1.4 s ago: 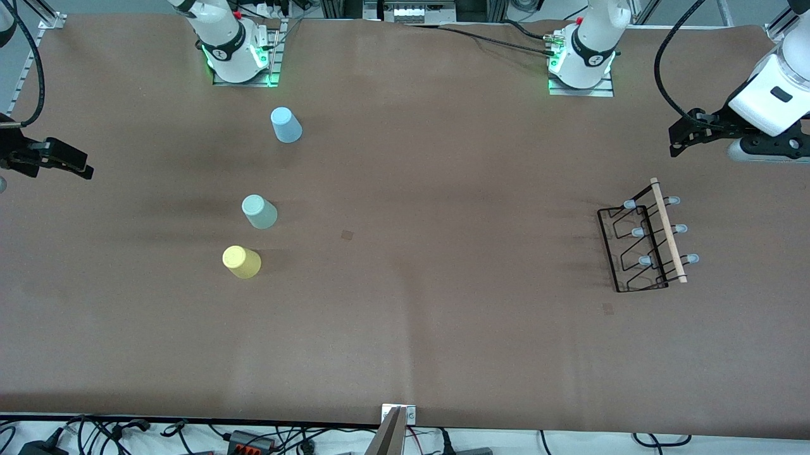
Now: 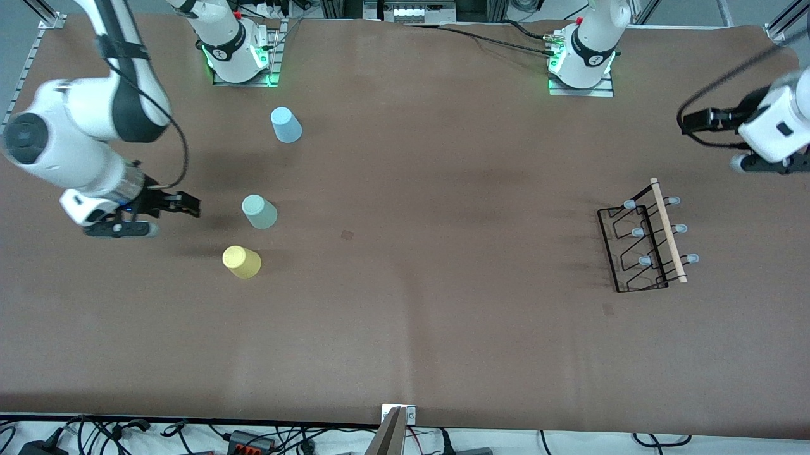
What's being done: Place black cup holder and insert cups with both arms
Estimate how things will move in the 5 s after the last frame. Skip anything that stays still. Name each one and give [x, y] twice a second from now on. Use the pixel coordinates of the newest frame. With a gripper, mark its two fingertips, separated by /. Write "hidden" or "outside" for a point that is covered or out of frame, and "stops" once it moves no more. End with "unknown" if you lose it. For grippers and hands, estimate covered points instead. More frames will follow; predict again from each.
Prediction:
black wire cup holder with wooden handle: [644, 241] [644, 241] [644, 241] [644, 242] [640, 243] [603, 238] [503, 218] [441, 206] [434, 206] stops
pale green cup: [259, 211] [259, 211] [259, 211] [259, 211] [259, 211] [257, 212] [246, 209] [239, 207] [238, 207] [236, 207] [257, 190]
robot's left gripper: [685, 130]/[734, 130] [668, 210]/[710, 210] [650, 218]/[685, 218] [651, 219]/[665, 219] [657, 220]/[663, 220] [614, 211]/[621, 212] [490, 184]/[497, 184] [435, 177]/[442, 177] [430, 180]/[437, 180] [419, 180]/[447, 182] [475, 190]/[516, 187]
robot's right gripper: [162, 214]/[198, 214] [220, 210]/[253, 215] [228, 206]/[259, 210] [239, 208]/[269, 213] [242, 207]/[272, 212] [244, 207]/[266, 211] [231, 205]/[255, 209] [222, 202]/[247, 206] [221, 202]/[246, 206] [219, 202]/[244, 206] [233, 184]/[257, 192]

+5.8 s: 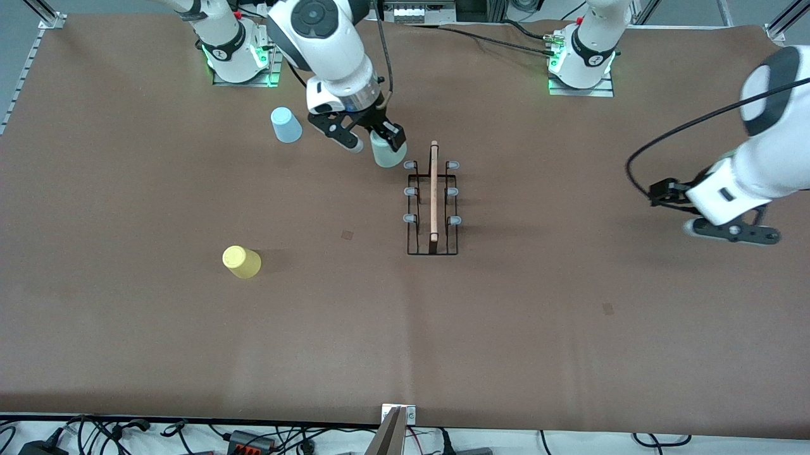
pale green cup: [387, 148] [399, 155] [407, 160] [411, 172] stops
robot's left gripper: [655, 201]/[701, 208] [716, 170]/[771, 179] [713, 159]/[765, 166] [697, 146]/[749, 153] [696, 151]/[747, 159] [704, 144]/[757, 152] stops
robot's right gripper: [376, 136]/[396, 149] [391, 148]/[410, 160] [396, 150]/[416, 162] [391, 150]/[418, 168] [305, 167]/[339, 183] [115, 186]/[158, 191] outside/[50, 168] [30, 168]/[82, 172] [111, 231]/[156, 229] [174, 277]/[212, 274] [207, 278]/[242, 274]

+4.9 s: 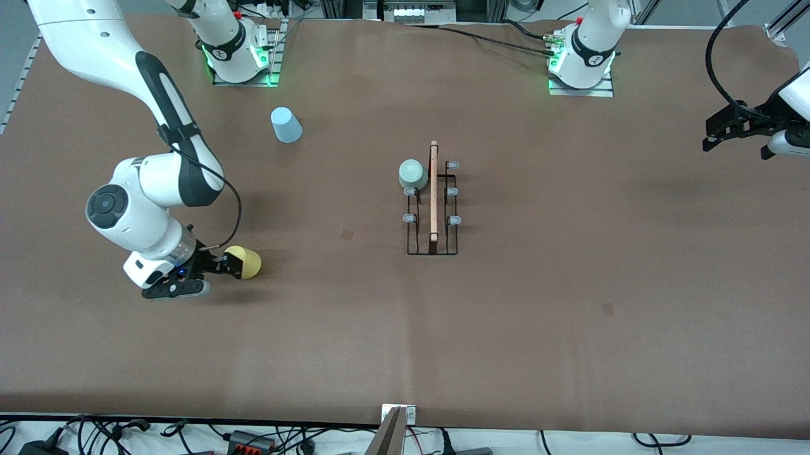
yellow cup: [242, 262] [242, 262] [242, 262] [242, 264] [259, 257] [320, 235] [383, 220] [402, 222] [413, 221] stops
robot's right gripper: [202, 280]/[237, 276] [216, 271]/[250, 268] [226, 262]/[258, 260] [230, 263]/[254, 261] [226, 263]/[252, 263] [316, 222]/[342, 230] [376, 212]/[400, 223] [396, 214]/[420, 225] [399, 211]/[426, 223] [337, 219]/[373, 235] [105, 194]/[149, 206]

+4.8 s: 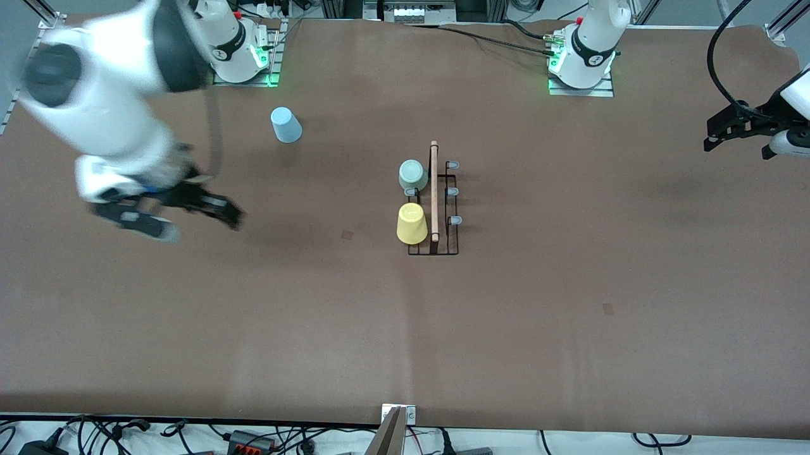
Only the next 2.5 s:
robot's right gripper: [198, 211]/[237, 226] [28, 170]/[75, 182] [54, 169]/[101, 177] [42, 174]/[93, 177] stops

